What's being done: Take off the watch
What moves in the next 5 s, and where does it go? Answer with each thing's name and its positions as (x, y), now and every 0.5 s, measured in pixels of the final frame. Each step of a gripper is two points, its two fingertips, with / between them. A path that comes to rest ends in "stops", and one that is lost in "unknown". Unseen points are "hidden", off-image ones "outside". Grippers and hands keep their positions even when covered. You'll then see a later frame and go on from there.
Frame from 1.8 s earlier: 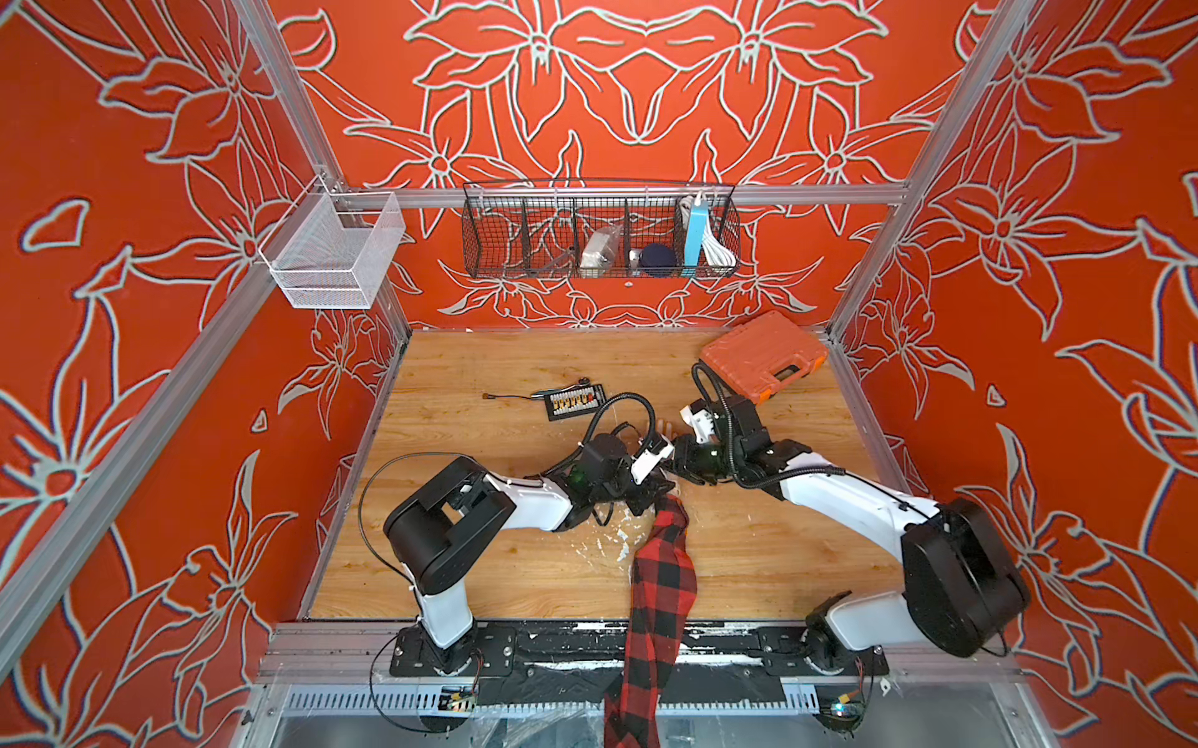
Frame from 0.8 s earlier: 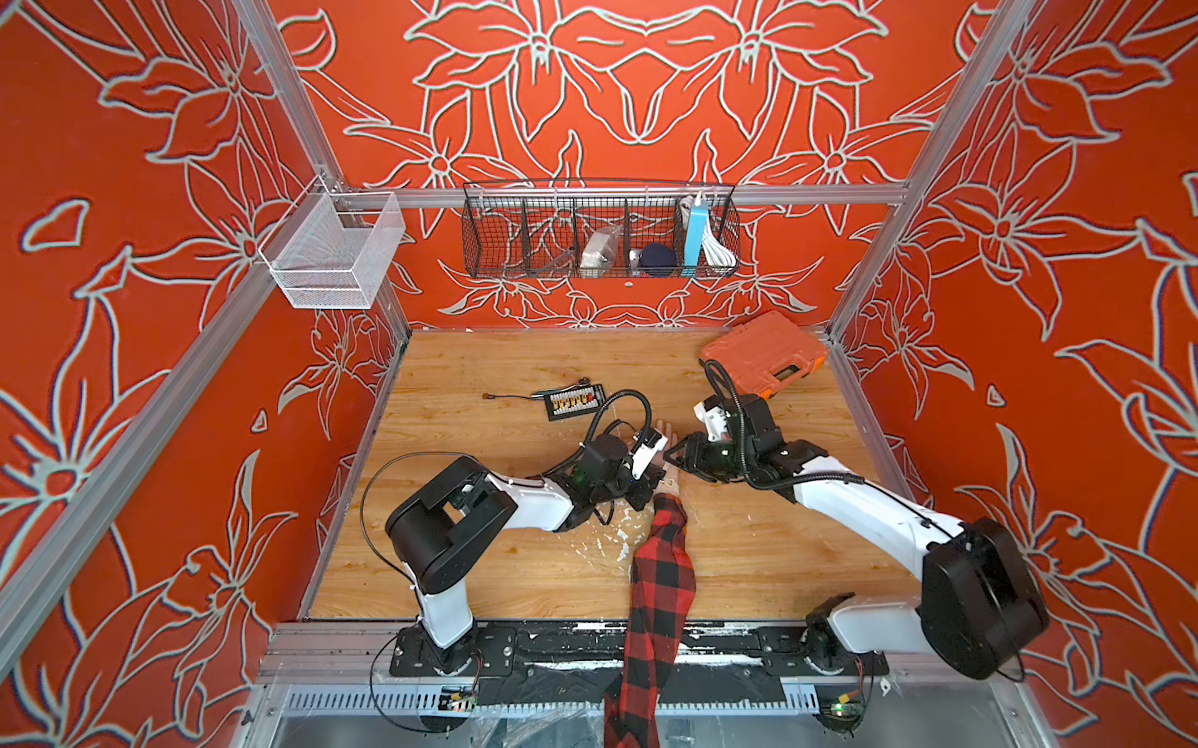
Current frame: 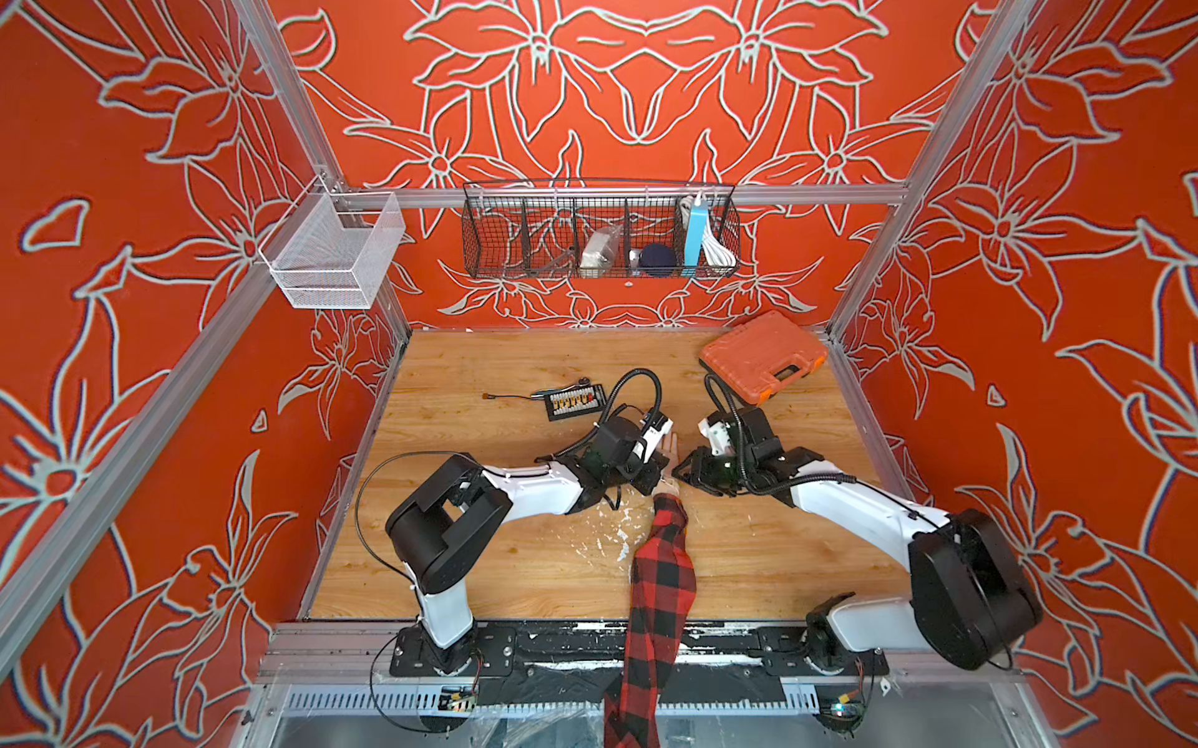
beige wristwatch: (668, 490) (666, 490) (655, 488) stops
robot's left gripper: (664, 458)/(668, 461) (662, 465)/(663, 466) (645, 471)/(645, 471) (647, 459)/(648, 459) (649, 457)/(650, 457) (658, 463)/(658, 463) stops
robot's right gripper: (673, 474)/(683, 478) (676, 480)/(686, 483) (684, 467)/(694, 463) (669, 464)/(673, 457) (655, 458)/(661, 454) (668, 478)/(673, 468) (656, 486)/(659, 471) (654, 484)/(656, 471) (659, 481)/(662, 467) (657, 485)/(658, 474) (656, 479)/(656, 478)

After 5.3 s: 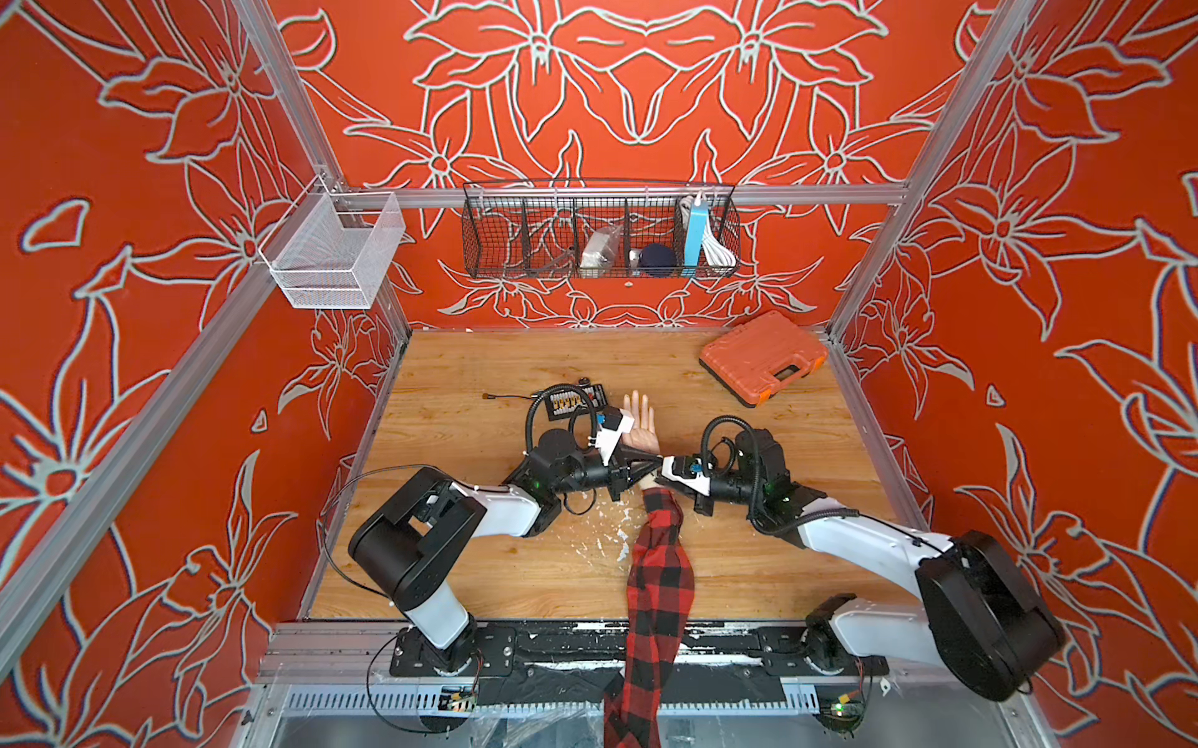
beige wristwatch: (650, 481) (651, 481) (646, 486) (639, 487) (635, 489) (633, 490) (633, 490) (636, 490) (638, 488) (620, 484) (618, 481)
mannequin arm in plaid sleeve: (655, 574) (651, 576) (650, 583) (648, 583) (648, 583) (648, 583) (648, 583) (648, 583) (648, 583) (633, 583) (633, 583)
robot's left gripper: (662, 462)/(662, 462) (654, 461)/(655, 461) (643, 473)/(644, 473) (622, 483)/(623, 483) (618, 489)/(618, 490) (618, 489)/(618, 489) (618, 489)/(618, 489) (618, 488)/(618, 488) (621, 481)/(621, 481) (627, 453)/(641, 462) (579, 450)/(593, 450)
robot's right gripper: (656, 482)/(656, 476) (671, 462)/(682, 448) (664, 468)/(675, 465) (645, 479)/(659, 475) (640, 485)/(665, 477) (624, 484)/(660, 466) (630, 485)/(667, 465) (645, 481)/(683, 460) (653, 474)/(692, 453) (665, 465)/(705, 447) (643, 466)/(680, 444)

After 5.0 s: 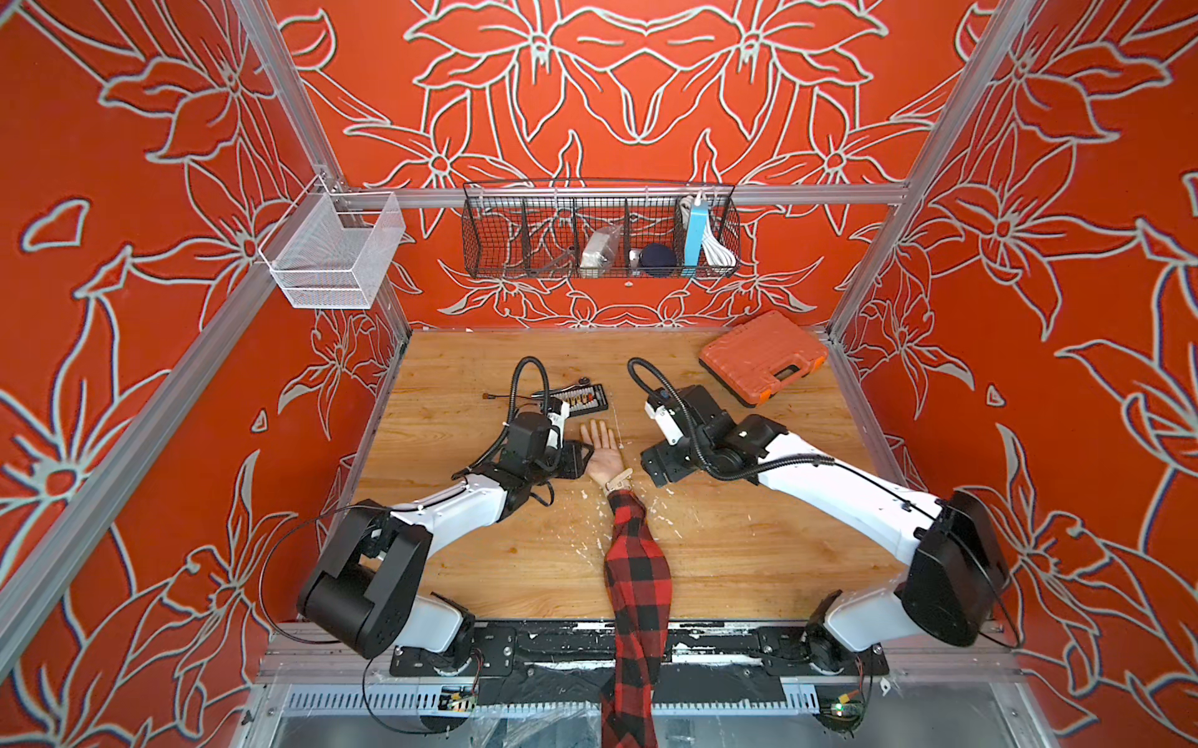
robot's left gripper: (579, 450)/(593, 450) (557, 469)/(570, 465) (557, 467)/(569, 463) (558, 467)/(570, 463) (559, 467)/(571, 463) (559, 469)/(570, 465) (560, 470)/(571, 466) (560, 470)/(571, 467) (561, 469)/(572, 465) (570, 477)/(582, 474) (606, 509)/(627, 505)
robot's right gripper: (643, 466)/(680, 444) (604, 488)/(636, 455) (610, 487)/(639, 452) (619, 477)/(647, 441) (642, 462)/(673, 429) (674, 457)/(708, 432) (657, 470)/(680, 460) (655, 481)/(675, 474) (654, 480)/(665, 476) stops

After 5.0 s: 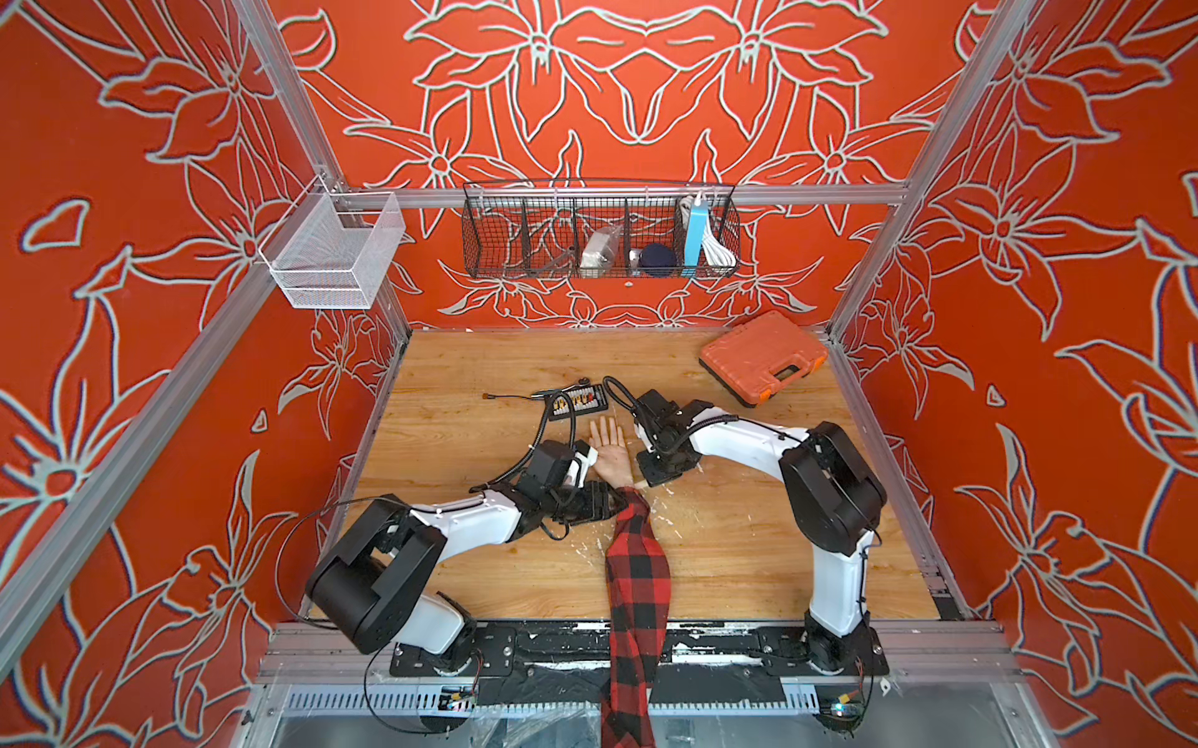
beige wristwatch: (616, 492) (616, 492) (616, 492) (647, 475) (686, 457) (749, 436) (773, 432) hidden hidden hidden (709, 505)
robot's left gripper: (606, 509)/(627, 505) (622, 514)/(641, 506) (628, 508)/(640, 503) (621, 509)/(633, 504) (616, 510)/(632, 506) (606, 494)/(629, 493) (592, 487)/(617, 489) (577, 486)/(603, 487) stops
robot's right gripper: (656, 477)/(658, 476) (654, 475)/(656, 474) (655, 474)/(656, 474) (679, 457)/(681, 457) (717, 451)/(719, 450) (773, 419)/(775, 419) (770, 427)/(773, 426) (710, 471)/(712, 470) (668, 510)/(670, 508) (688, 529)/(704, 515) (700, 497)/(732, 493)

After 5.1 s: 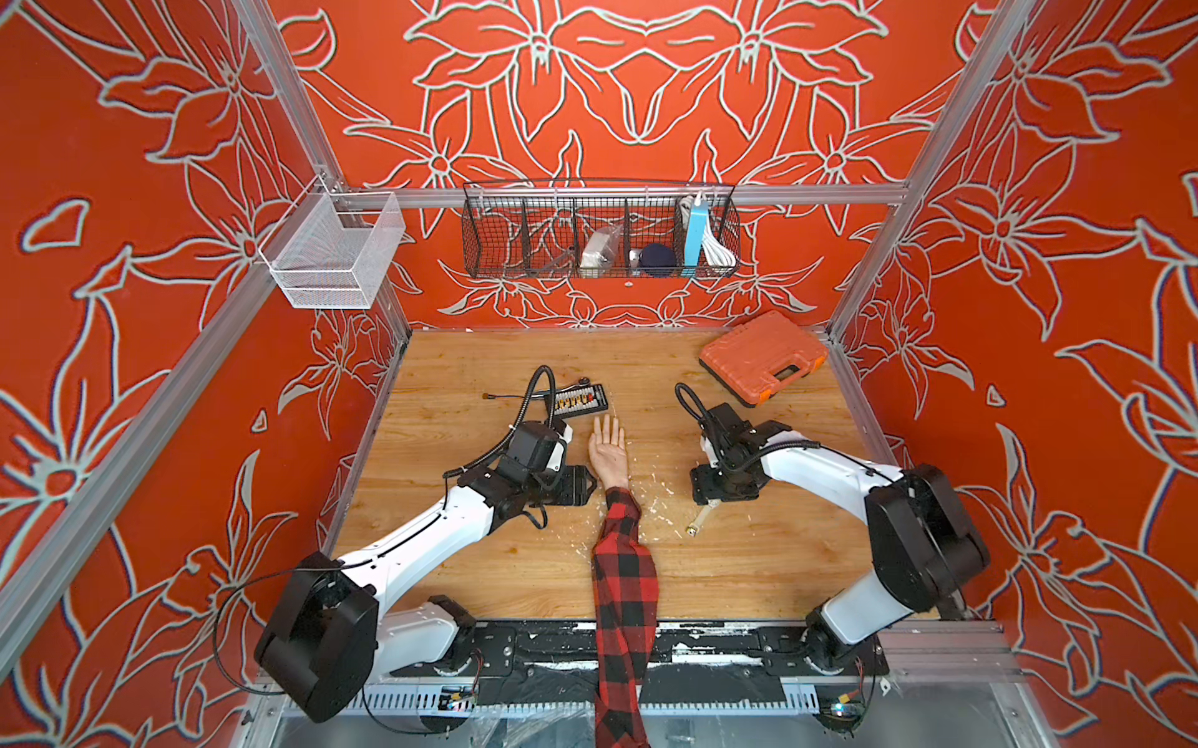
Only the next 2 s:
beige wristwatch: (709, 505) (694, 482) stops
robot's left gripper: (569, 483)/(595, 483) (556, 474)/(582, 473) (495, 444)/(539, 437) (459, 441)/(503, 438) (465, 446)/(508, 444)
robot's right gripper: (696, 498)/(728, 495) (668, 469)/(697, 468) (701, 421)/(743, 414) (765, 444)/(811, 440) (772, 440)/(818, 443)

